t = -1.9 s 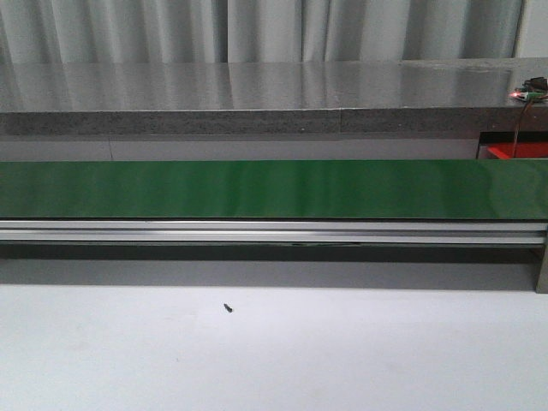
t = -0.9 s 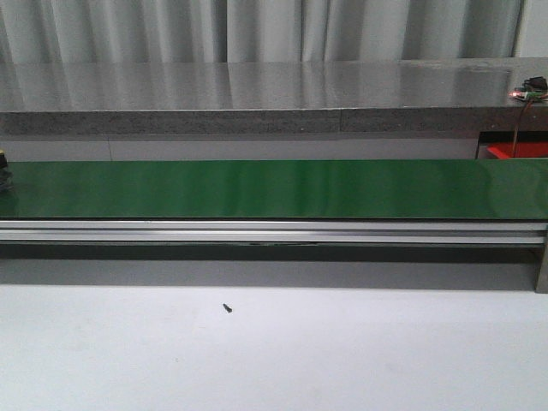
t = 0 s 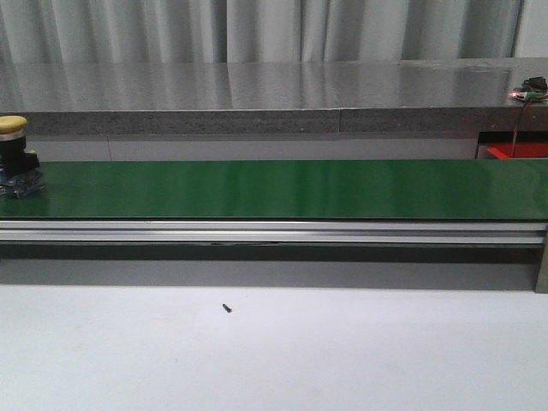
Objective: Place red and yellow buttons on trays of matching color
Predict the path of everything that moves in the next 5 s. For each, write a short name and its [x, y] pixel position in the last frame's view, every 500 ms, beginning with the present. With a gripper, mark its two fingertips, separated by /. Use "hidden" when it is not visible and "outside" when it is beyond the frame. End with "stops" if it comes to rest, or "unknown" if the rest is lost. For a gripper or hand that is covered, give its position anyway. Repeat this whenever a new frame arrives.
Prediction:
yellow push button: [15, 158] [32, 157] [49, 157] [67, 157] [86, 157] [106, 157] [125, 157] [144, 157] [163, 157] [182, 157] [200, 157]

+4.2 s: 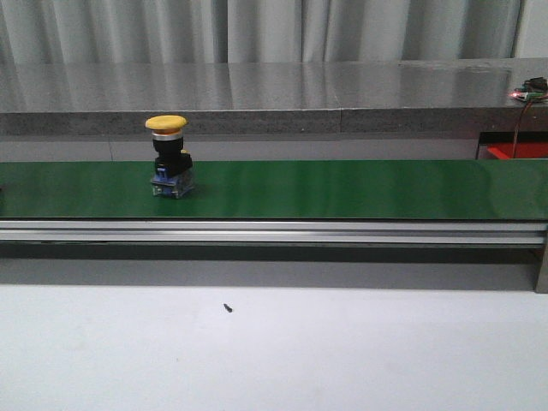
yellow push button: [170, 157] [189, 157] [207, 157] [226, 157] [244, 157] [262, 157] [281, 157] [299, 157] [321, 156] [343, 156] hidden
yellow push button: hidden hidden [14, 158] [22, 157] [38, 157] [55, 157] [74, 157] [92, 157] [112, 157] [135, 157] [152, 157]
robot's right gripper: outside outside outside outside [438, 18]/[509, 18] [336, 30]/[400, 38] [261, 56]/[318, 70] [265, 84]/[321, 95] [297, 117]/[354, 123] [326, 157]/[375, 159] [349, 117]/[384, 118]

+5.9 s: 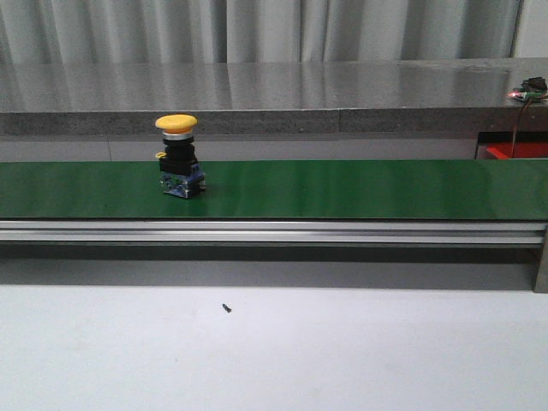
yellow push button: [180, 157] [199, 157] [219, 157] [238, 157] [258, 157] [281, 157] [302, 156] [325, 156] [346, 156] [366, 156] [400, 148]
robot's right gripper: outside outside outside outside outside outside [502, 57]/outside [429, 89]/[464, 85] [384, 128]/[413, 125] [366, 156]/[394, 151] [369, 154]/[389, 151]

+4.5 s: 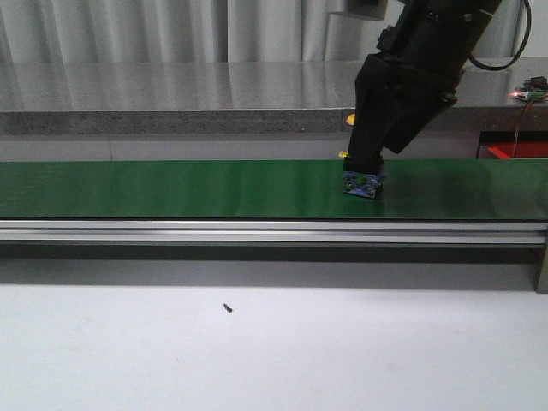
yellow push button: [366, 156] [400, 148] [437, 138] hidden hidden hidden hidden hidden hidden hidden hidden
robot's right gripper: [366, 156]/[394, 151] [369, 154]/[389, 151] [495, 102]/[531, 100] outside outside outside outside outside outside outside outside

